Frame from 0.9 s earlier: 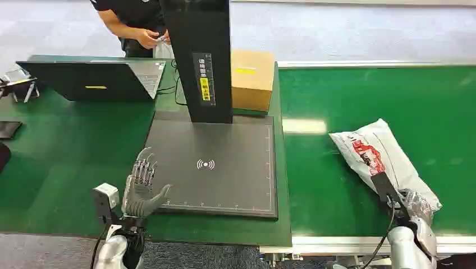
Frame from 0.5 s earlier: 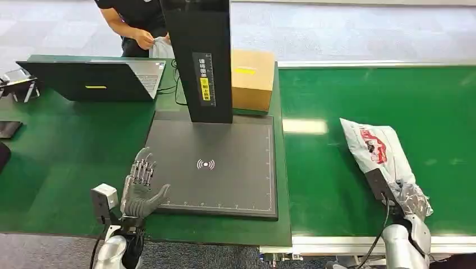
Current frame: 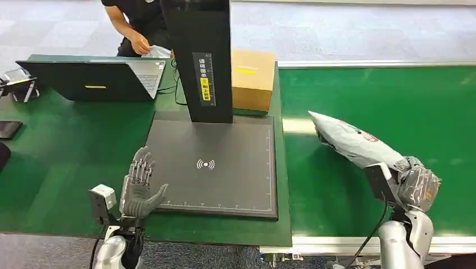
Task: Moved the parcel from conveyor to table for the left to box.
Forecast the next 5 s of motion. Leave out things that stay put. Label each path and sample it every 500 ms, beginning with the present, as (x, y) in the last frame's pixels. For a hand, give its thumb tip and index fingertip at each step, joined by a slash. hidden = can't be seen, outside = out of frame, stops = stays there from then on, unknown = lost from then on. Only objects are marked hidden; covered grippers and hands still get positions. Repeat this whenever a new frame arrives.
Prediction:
white plastic parcel with red print: (364, 147) (352, 143) (311, 149) (262, 156) (234, 160) (226, 165) (220, 168) stops
left robot hand: (167, 184)/(153, 162) (165, 182)/(153, 159) (161, 177)/(146, 153) (151, 171)/(133, 149) (145, 170)/(126, 149) (149, 168)/(132, 146) (152, 167)/(134, 144) (152, 167)/(135, 144) (152, 169)/(134, 146) (154, 174)/(137, 151) (161, 181)/(145, 157)
right robot hand: (394, 170)/(398, 163) (396, 163)/(401, 150) (350, 159)/(349, 141) (299, 168)/(297, 153) (271, 176)/(266, 163) (264, 184)/(258, 171) (261, 191)/(250, 171) (253, 197)/(248, 159) (262, 189)/(255, 144) (284, 179)/(280, 129) (297, 178)/(312, 130)
human hand on the left: (150, 47)/(147, 52) (156, 44)/(160, 50) (163, 38)/(168, 44) (162, 37)/(165, 42) (159, 40)/(162, 45) (156, 41)/(160, 47) (163, 37)/(168, 43) stops

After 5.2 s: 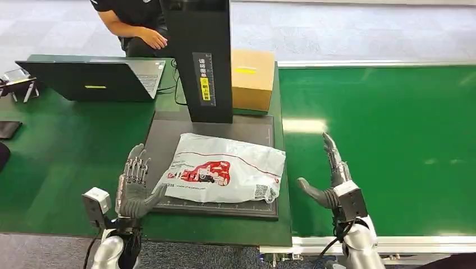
white plastic parcel with red print: (220, 169) (220, 169) (220, 169) (222, 170) (225, 172) (220, 175) (192, 172) (150, 173) (105, 175) (60, 178) (62, 181)
left robot hand: (165, 184)/(149, 159) (176, 189)/(155, 153) (187, 193)/(161, 148) (198, 198)/(183, 156) (198, 195)/(190, 170) (195, 189)/(190, 179) (164, 180)/(161, 168) (120, 181)/(114, 170) (71, 185)/(64, 175) (22, 189)/(13, 181) (18, 188)/(6, 182)
right robot hand: (300, 179)/(324, 134) (298, 187)/(322, 144) (296, 195)/(319, 154) (299, 193)/(324, 154) (300, 195)/(324, 155) (300, 195)/(326, 156) (301, 197)/(327, 158) (302, 198)/(329, 160) (304, 200)/(331, 163) stops
human hand on the left: (163, 38)/(167, 44) (164, 39)/(168, 45) (165, 40)/(169, 46) (162, 39)/(166, 45) (160, 39)/(164, 45) (161, 39)/(165, 45) (165, 40)/(169, 46) (162, 40)/(166, 47) (158, 41)/(161, 47) (153, 41)/(156, 48) (152, 45)/(150, 49)

